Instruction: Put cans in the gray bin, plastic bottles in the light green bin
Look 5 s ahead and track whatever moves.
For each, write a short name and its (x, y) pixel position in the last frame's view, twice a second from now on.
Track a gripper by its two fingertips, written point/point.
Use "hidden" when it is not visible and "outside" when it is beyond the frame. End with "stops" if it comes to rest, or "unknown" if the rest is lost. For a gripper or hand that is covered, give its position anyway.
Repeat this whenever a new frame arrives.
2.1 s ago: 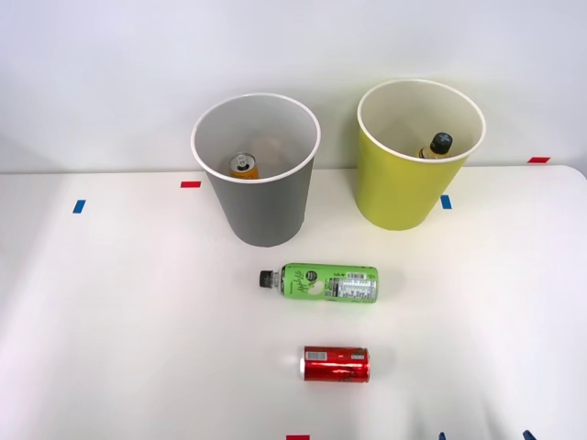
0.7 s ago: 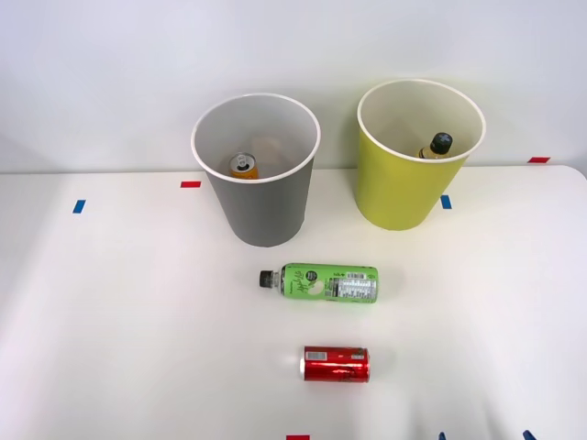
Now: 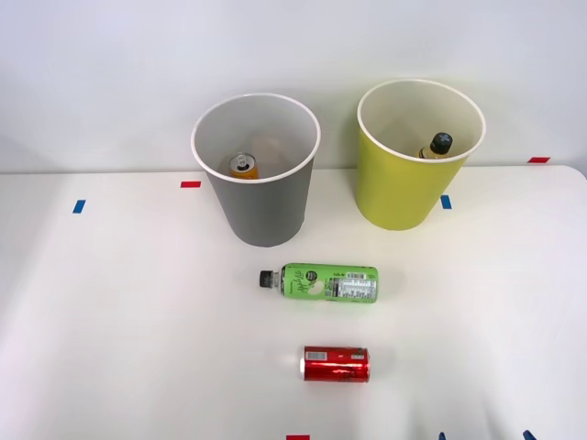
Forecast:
robot's right gripper: (446, 438)/(524, 437) (440, 437)/(515, 436) (424, 424)/(495, 403) (407, 434)/(461, 380) (397, 438)/(432, 373) (395, 438)/(422, 370) (377, 431)/(395, 360) (363, 426)/(374, 355) (355, 424)/(362, 352) (333, 403)/(340, 335) (340, 403)/(341, 336)

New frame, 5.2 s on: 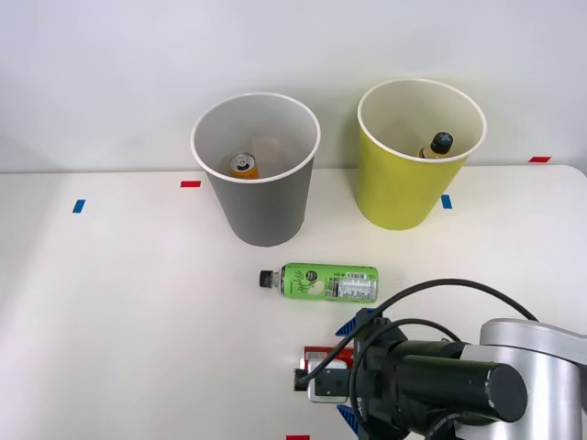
red soda can: (335, 364) (335, 364) (335, 364) (335, 364) (335, 363) (337, 355) (336, 347) (314, 308) (293, 255) (272, 199) (255, 154)
robot's right gripper: (341, 405)/(340, 338) (344, 404)/(339, 337) (336, 404)/(332, 338) (323, 392)/(320, 329) (320, 389)/(316, 329) (318, 369)/(316, 338) (318, 347)/(318, 346) (298, 310)/(298, 309) (277, 240)/(278, 239) (258, 183)/(259, 182) (254, 116)/(255, 116)

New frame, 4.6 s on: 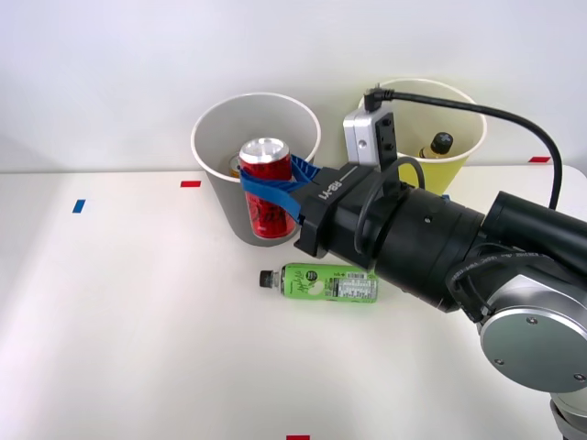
red soda can: (268, 188) (252, 146) (236, 103) hidden hidden hidden hidden hidden hidden hidden hidden
orange can: (246, 176) (246, 176) (246, 176) (250, 176) (257, 175) (265, 175) stops
robot's right gripper: (255, 167)/(256, 166) (253, 106)/(254, 105) (232, 72)/(233, 72) (219, 63)/(220, 63) (213, 66)/(239, 58) (199, 71)/(258, 47) (254, 119)/(315, 86) (335, 212)/(394, 180) (413, 251)/(475, 234) (448, 278)/(514, 274) (462, 296)/(533, 293)

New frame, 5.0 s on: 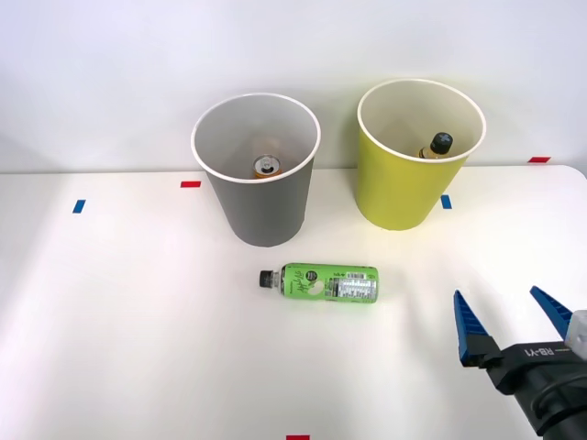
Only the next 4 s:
robot's right gripper: (462, 296)/(533, 293) (458, 327)/(530, 319) (458, 417)/(538, 400) outside outside stops

